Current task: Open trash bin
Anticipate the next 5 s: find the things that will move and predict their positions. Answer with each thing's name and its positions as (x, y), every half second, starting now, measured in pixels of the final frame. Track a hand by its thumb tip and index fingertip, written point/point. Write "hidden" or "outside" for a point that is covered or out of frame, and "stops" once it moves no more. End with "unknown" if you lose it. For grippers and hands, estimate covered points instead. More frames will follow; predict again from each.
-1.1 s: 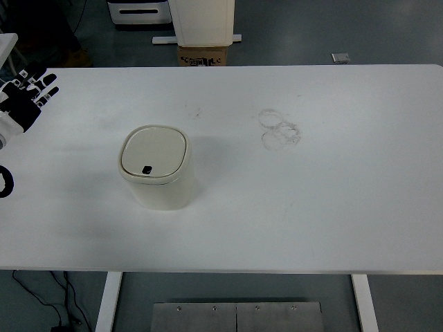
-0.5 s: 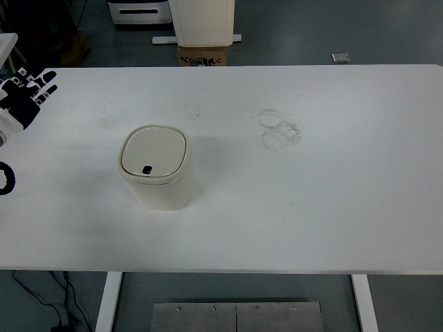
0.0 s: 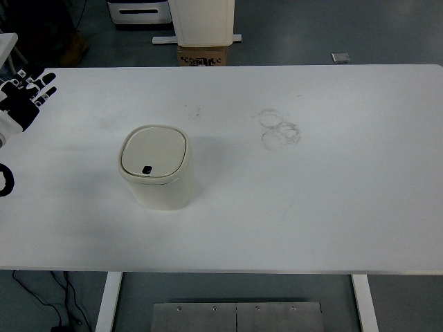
black and white robot hand: (55, 88)/(55, 75) (57, 87)/(56, 74) (50, 80)/(51, 69) (101, 69)/(89, 60) (118, 97)/(105, 86) (144, 111)/(136, 95) (149, 140)/(148, 117) (125, 178)/(136, 146) (123, 187)/(135, 152) (125, 188)/(137, 153) (127, 185)/(138, 151)

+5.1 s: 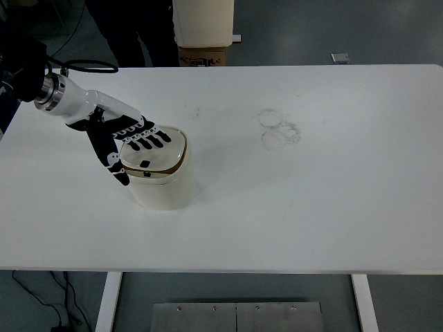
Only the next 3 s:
cream trash bin lid: (153, 149) (152, 113) stops
black and white robot hand: (127, 185)/(138, 150) (139, 103)/(138, 84) (79, 52)/(80, 40) (46, 49)/(40, 36) (37, 74)/(29, 70) (36, 92)/(34, 84) (34, 98)/(33, 89)

